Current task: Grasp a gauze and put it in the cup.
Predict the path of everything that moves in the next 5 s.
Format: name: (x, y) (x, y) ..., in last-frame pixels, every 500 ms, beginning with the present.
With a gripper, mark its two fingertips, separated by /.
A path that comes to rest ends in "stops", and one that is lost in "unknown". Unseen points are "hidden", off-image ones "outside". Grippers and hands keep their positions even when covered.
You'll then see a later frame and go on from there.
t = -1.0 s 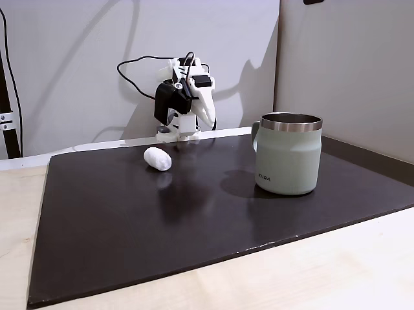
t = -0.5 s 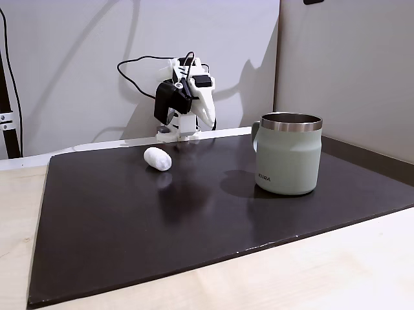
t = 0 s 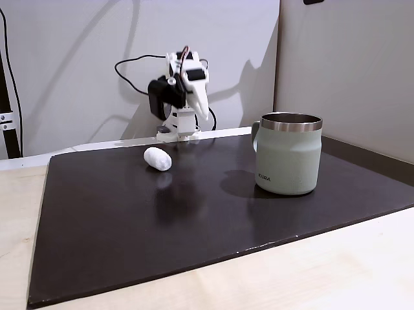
white gauze roll: (158, 159) (158, 159) (158, 159) (158, 159) (158, 159) (158, 158) (166, 146) (189, 92) (225, 62) (261, 64) (287, 75)
white robot gripper: (207, 118)/(205, 120) (180, 95)/(183, 97) (154, 103)/(168, 109) (143, 124)/(171, 131) (144, 154)/(171, 153) (143, 166)/(166, 161) (157, 153)/(167, 148) (180, 98)/(189, 97) (218, 67)/(223, 68) (255, 71)/(256, 70) (282, 83)/(280, 81)

